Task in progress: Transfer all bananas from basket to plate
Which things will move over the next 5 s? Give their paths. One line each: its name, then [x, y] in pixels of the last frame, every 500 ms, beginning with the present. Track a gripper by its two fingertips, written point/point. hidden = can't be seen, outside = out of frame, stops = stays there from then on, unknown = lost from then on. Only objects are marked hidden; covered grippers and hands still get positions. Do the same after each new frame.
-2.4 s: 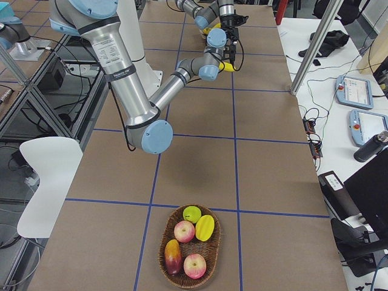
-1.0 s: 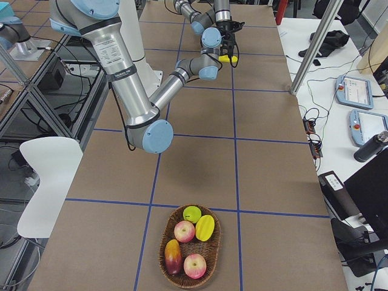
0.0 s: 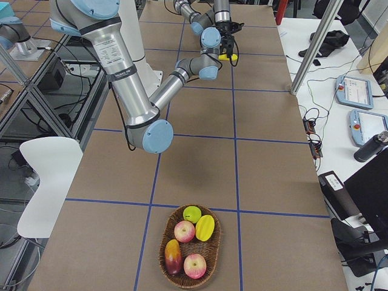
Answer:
yellow banana: [222, 58] [220, 51] [217, 45] [215, 38] [212, 28] [209, 19] [208, 15] [208, 16] [208, 17] stops
robot's left gripper: [222, 61]/[227, 59] [222, 61]/[225, 60] [220, 55]/[224, 54] [218, 39]/[221, 39] [214, 26]/[216, 28] [212, 15]/[214, 18] [209, 15]/[212, 19] [209, 17]/[211, 20] stops
robot's right gripper: [212, 52]/[212, 59] [212, 48]/[213, 61] [212, 53]/[213, 70] [217, 66]/[217, 82] [220, 73]/[219, 89] [220, 75]/[219, 92] stops

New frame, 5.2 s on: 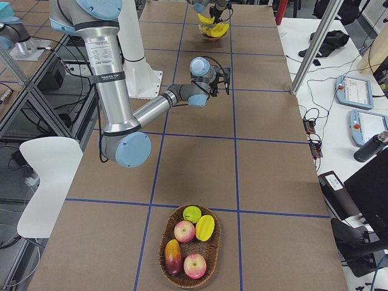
robot's left gripper: [210, 19]/[213, 23] [209, 20]/[212, 25] [208, 16]/[214, 25] [211, 12]/[217, 21] [216, 2]/[221, 10] outside/[222, 4] outside/[221, 2] outside outside/[220, 0] stops
robot's right gripper: [218, 76]/[217, 92] [218, 76]/[217, 92] [218, 76]/[217, 92] [218, 77]/[217, 93] [223, 93]/[222, 109] [228, 127]/[226, 144] [227, 162]/[227, 182] [235, 172]/[237, 193] [233, 172]/[236, 194] [223, 171]/[226, 193] [218, 169]/[221, 190]

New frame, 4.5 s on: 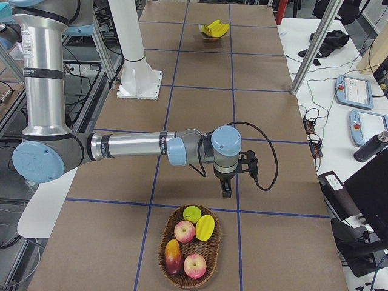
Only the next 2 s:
robot's right gripper: [223, 171]/[226, 193] [218, 169]/[221, 190] [214, 171]/[217, 193] stops

